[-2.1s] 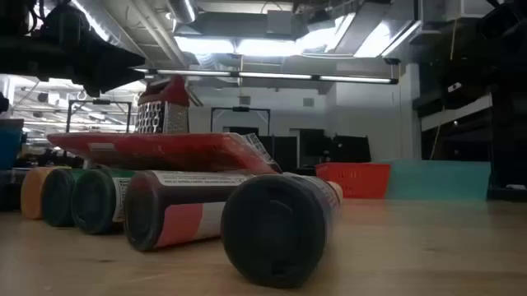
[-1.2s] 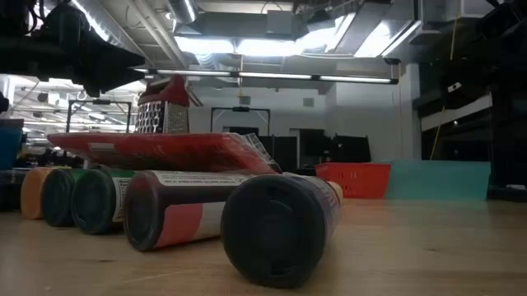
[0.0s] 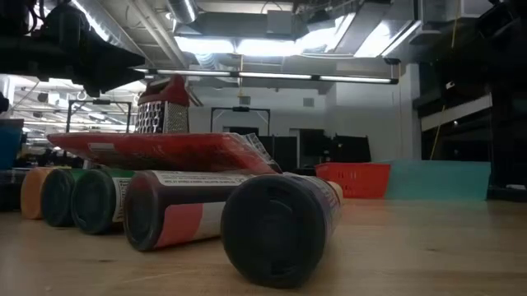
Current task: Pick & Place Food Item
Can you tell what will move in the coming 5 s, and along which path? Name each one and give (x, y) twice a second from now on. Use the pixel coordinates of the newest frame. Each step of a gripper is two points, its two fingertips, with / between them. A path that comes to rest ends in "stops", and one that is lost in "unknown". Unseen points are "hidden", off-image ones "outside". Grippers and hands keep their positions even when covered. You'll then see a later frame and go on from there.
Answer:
robot's left gripper: (144, 75)/(144, 62) (144, 75)/(145, 63) (143, 74)/(145, 65) (145, 57)/(138, 41) (145, 60)/(140, 43) (145, 74)/(143, 62) (146, 84)/(144, 76) (150, 90)/(148, 85) (151, 87)/(148, 77) (154, 66)/(144, 53) (183, 54)/(171, 49)
robot's right gripper: (449, 53)/(433, 66) (439, 36)/(425, 47) (412, 53)/(412, 63) (413, 49)/(411, 60) (411, 53)/(410, 64) (410, 50)/(410, 58) (420, 13)/(419, 21) (401, 52)/(401, 61) (400, 2)/(402, 8) (383, 13)/(387, 17) (373, 25)/(377, 31)

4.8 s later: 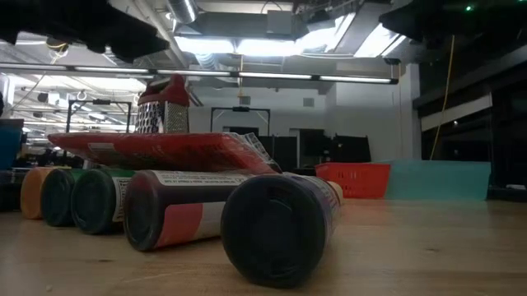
red food packet: (165, 153) (165, 153) (165, 153) (165, 153) (178, 155) (194, 153) (213, 144) (221, 162) (218, 187) stops
yellow toy donut: (309, 193) (309, 193) (309, 193) (309, 193) (309, 193) (309, 193) (313, 195) (321, 197) (327, 197) stops
orange-capped bottle: (51, 192) (51, 192) (51, 192) (51, 192) (63, 192) hidden hidden hidden hidden hidden hidden
green spice bottle: (117, 200) (117, 200) (117, 200) (117, 200) (117, 200) (118, 200) (117, 200) (112, 202) (107, 204) stops
robot's left gripper: (170, 47)/(159, 37) (189, 68)/(174, 65) (172, 95)/(139, 99) (139, 104)/(85, 110) (137, 155)/(90, 177) (145, 159)/(135, 167) (158, 149)/(158, 149) (169, 58)/(169, 58) (163, 118)/(150, 126) (188, 130)/(150, 151) (191, 157)/(154, 181)

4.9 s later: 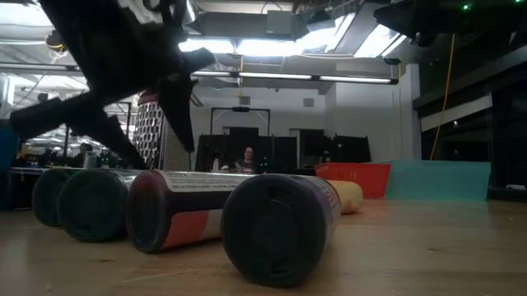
red food packet: (218, 188) (218, 188) (233, 186) (255, 113) (136, 49) (29, 49) hidden hidden hidden hidden hidden
yellow toy donut: (327, 197) (327, 197) (338, 194) (352, 196) stops
robot's left gripper: (190, 151)/(153, 175) (202, 177)/(172, 200) (212, 187)/(208, 191) (212, 133)/(211, 133) (83, 72)/(81, 72) outside outside outside outside outside outside
robot's right gripper: (374, 13)/(377, 19) (374, 13)/(377, 19) (374, 13)/(377, 19) (374, 14)/(377, 19) (374, 17)/(377, 22) (373, 21)/(377, 28) (357, 40)/(359, 49) (345, 39)/(347, 49) stops

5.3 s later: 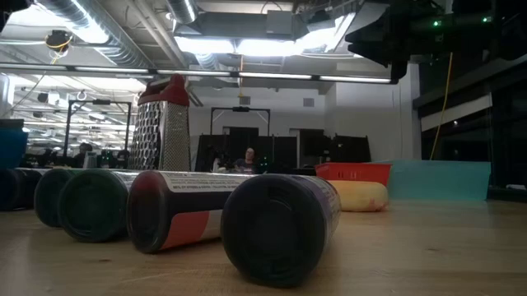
robot's left gripper: outside (104, 46)/(74, 47) (221, 62)/(207, 60) (271, 88)/(261, 85) (241, 15)/(231, 6) outside (154, 46)/(148, 34) (155, 66)/(149, 55) (154, 63)/(146, 51) stops
robot's right gripper: (345, 39)/(348, 48) (345, 32)/(347, 42) (344, 27)/(344, 38) (316, 24)/(319, 35) outside outside (356, 86)/(362, 100) (346, 131)/(356, 143) (352, 177)/(367, 184) (360, 181)/(376, 188) (348, 179)/(373, 188)

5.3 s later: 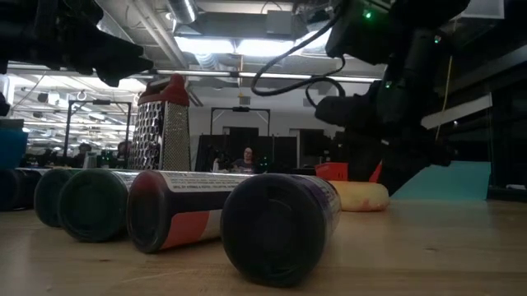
yellow toy donut: (353, 196) (327, 166) (310, 142) (334, 142) (344, 158) (340, 166) hidden hidden hidden hidden hidden
robot's right gripper: (351, 203)/(375, 209) (348, 192)/(350, 193) (308, 112)/(309, 113) (345, 115)/(345, 115) (348, 151)/(349, 151) (342, 159)/(346, 160) (335, 158)/(354, 161) (333, 154)/(348, 157) (340, 156)/(340, 156) (334, 176)/(334, 176) (328, 176)/(328, 176)

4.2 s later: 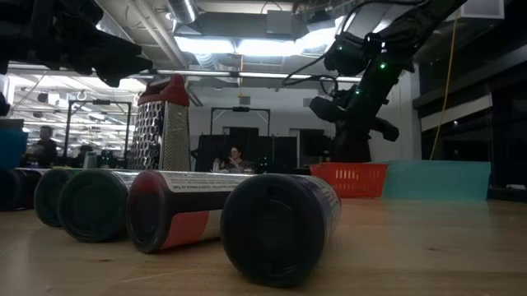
robot's right gripper: (334, 157)/(334, 157) (331, 180)/(331, 180) (331, 174)/(331, 174) (284, 126)/(286, 127) (257, 143)/(268, 150) (258, 153)/(270, 159) (260, 153)/(272, 159) (247, 169)/(260, 168) (260, 168)/(272, 166) (263, 190)/(276, 188) (268, 193)/(270, 192)

